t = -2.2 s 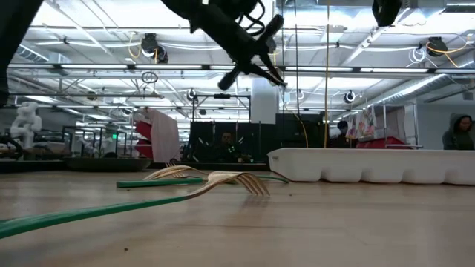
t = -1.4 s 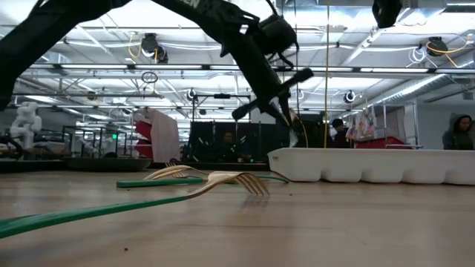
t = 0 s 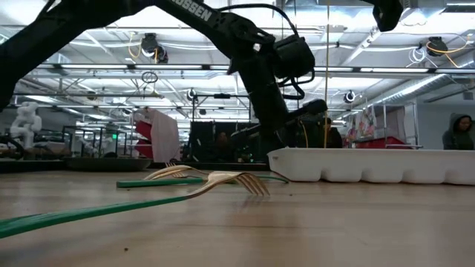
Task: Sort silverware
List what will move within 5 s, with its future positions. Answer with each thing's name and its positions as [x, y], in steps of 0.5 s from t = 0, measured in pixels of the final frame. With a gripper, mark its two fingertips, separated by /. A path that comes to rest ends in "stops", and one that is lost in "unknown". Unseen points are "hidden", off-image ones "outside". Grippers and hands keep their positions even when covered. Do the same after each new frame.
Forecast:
robot's left gripper: [293, 164]/[293, 164] [292, 168]/[294, 167] [296, 169]/[307, 164] [291, 167]/[305, 160] [297, 130]/[310, 123] [229, 85]/[228, 79] [228, 96]/[228, 90] [183, 142]/[181, 140] [203, 154]/[204, 153] [201, 171]/[200, 173] [195, 183]/[195, 183]

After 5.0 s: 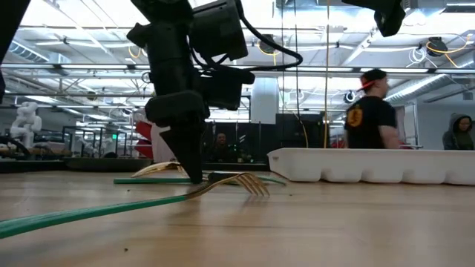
green-handled gold fork: [206, 173] [203, 163] [198, 159] hidden hidden hidden hidden hidden hidden hidden hidden
robot's left gripper: [195, 183]/[195, 183] [196, 167]/[196, 167] [182, 125]/[182, 124] outside outside outside outside outside stops
robot's right gripper: outside outside outside/[343, 1] outside/[341, 4] outside outside outside outside outside outside outside

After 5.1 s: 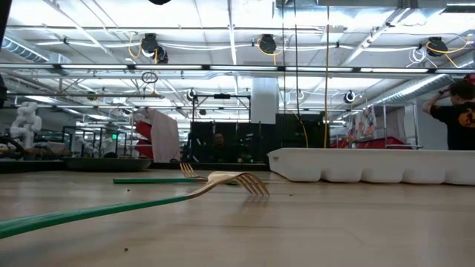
green-handled gold fork: hidden hidden hidden hidden hidden hidden hidden [300, 91] [303, 97] [316, 102] [301, 109]
robot's right gripper: outside outside outside outside outside outside [269, 5]/[269, 5] [312, 78]/[312, 78] [339, 92]/[339, 92] [335, 75]/[335, 75] [305, 87]/[305, 87]

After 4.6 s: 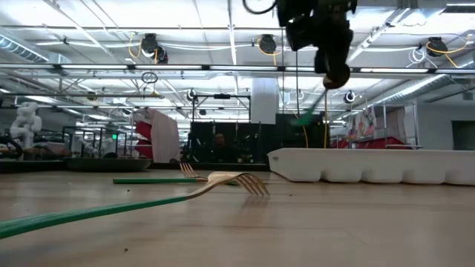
green-handled gold fork: [318, 102] [299, 110] [300, 119] [302, 129] [302, 140] [303, 151] [292, 149] hidden hidden hidden hidden
robot's left gripper: outside outside outside outside outside outside [168, 6]/outside stops
robot's right gripper: [335, 79]/[335, 79] [301, 86]/[301, 86] [300, 96]/[300, 96] [297, 110]/[297, 110] [296, 127]/[296, 127] [298, 140]/[298, 140] [284, 136]/[284, 136] [284, 138]/[284, 138] [286, 156]/[286, 156] [283, 161]/[281, 163] [283, 163]/[281, 165]

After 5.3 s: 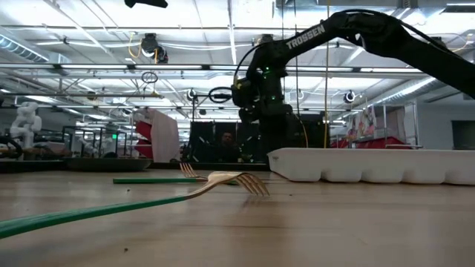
green-handled gold fork: [135, 204] [135, 204] [135, 204] [135, 204] [135, 204] [135, 204] [135, 204] [132, 204] [122, 201] [125, 184] [190, 137]
robot's left gripper: [169, 9]/outside [167, 10]/outside [169, 4]/outside outside outside outside outside outside outside outside outside
robot's right gripper: [278, 155]/[276, 157] [276, 132]/[274, 134] [274, 43]/[271, 50] outside outside outside/[208, 16] [210, 51]/[190, 65] [237, 156]/[207, 157] [242, 194]/[214, 189] [233, 198]/[232, 198] [253, 147]/[253, 147]

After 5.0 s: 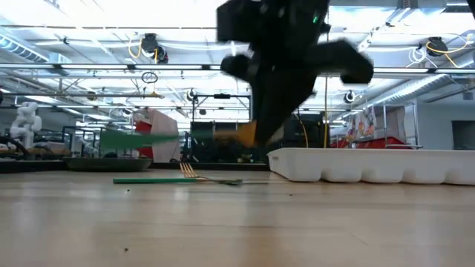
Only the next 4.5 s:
green-handled gold fork: [190, 137] [245, 39] hidden hidden hidden hidden hidden hidden hidden hidden
robot's right gripper: [253, 147]/[253, 147] [285, 51]/[285, 51] outside outside outside outside outside outside outside outside

